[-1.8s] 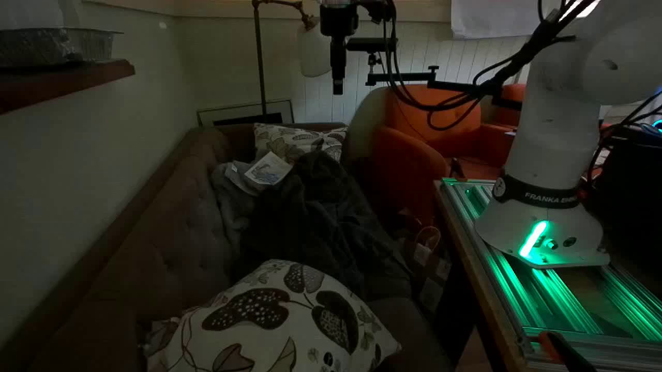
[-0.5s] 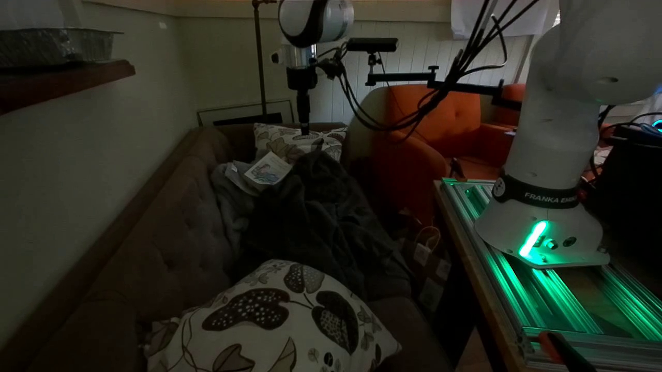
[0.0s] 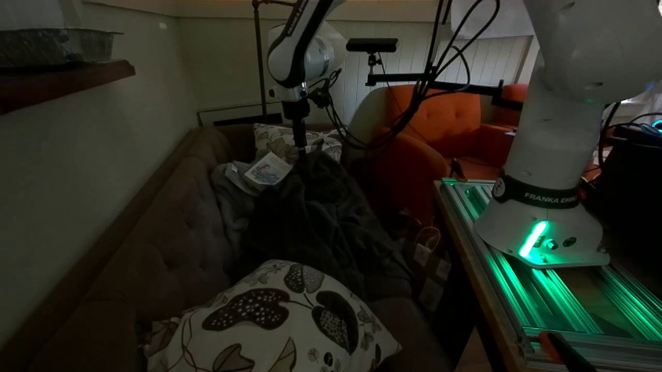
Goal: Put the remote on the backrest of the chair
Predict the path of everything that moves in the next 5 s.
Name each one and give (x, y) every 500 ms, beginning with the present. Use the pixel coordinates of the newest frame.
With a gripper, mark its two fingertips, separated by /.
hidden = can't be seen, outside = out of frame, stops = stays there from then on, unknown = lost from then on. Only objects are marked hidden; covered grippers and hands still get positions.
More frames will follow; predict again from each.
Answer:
gripper: (304, 145)/(303, 156) (315, 151)/(313, 161) (318, 159)/(316, 168) (323, 174)/(321, 183) (321, 177)/(318, 186) (316, 181)/(314, 190) (317, 185)/(316, 194) (314, 190)/(315, 199) stops

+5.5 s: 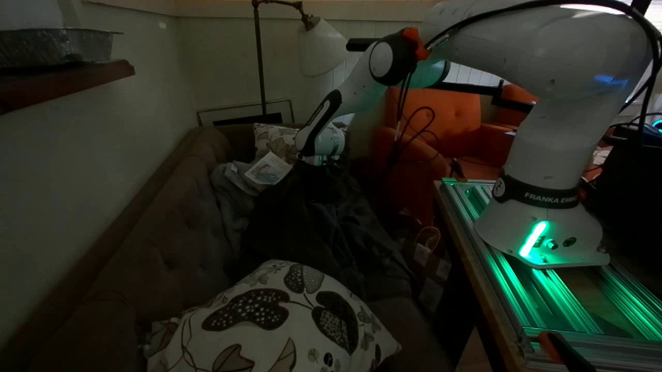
black remote control: (327, 210) (327, 202) (325, 194) (306, 187) (298, 189) (272, 194) (215, 203) (170, 218) (141, 241) (111, 263) (85, 282)
gripper: (314, 200)/(313, 207) (317, 199)/(317, 204) (323, 185)/(322, 190) (301, 179)/(304, 186) (293, 185)/(301, 192) (284, 184)/(293, 192) (210, 186)/(225, 195) (158, 214)/(184, 222) (161, 214)/(186, 223) (120, 244)/(152, 251) (57, 279)/(99, 285)

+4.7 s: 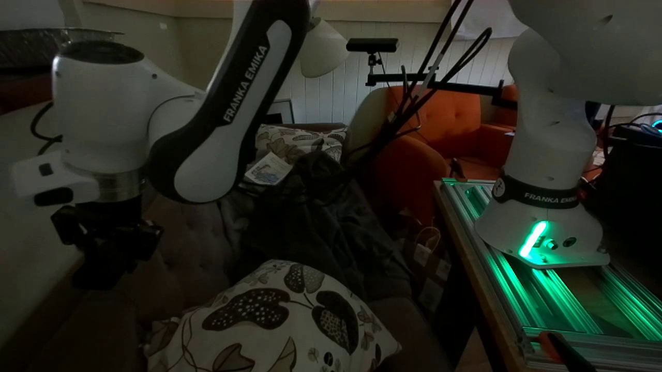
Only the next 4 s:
black remote control: (101, 271) (77, 288) (53, 305) (33, 319) (25, 314) stops
gripper: (93, 259)/(129, 266) (50, 285)/(92, 290) (25, 295)/(67, 303) (25, 308)/(67, 317) (8, 306)/(68, 318) (7, 302)/(73, 316) (19, 292)/(85, 306) (73, 286)/(133, 296) (171, 250)/(210, 269)

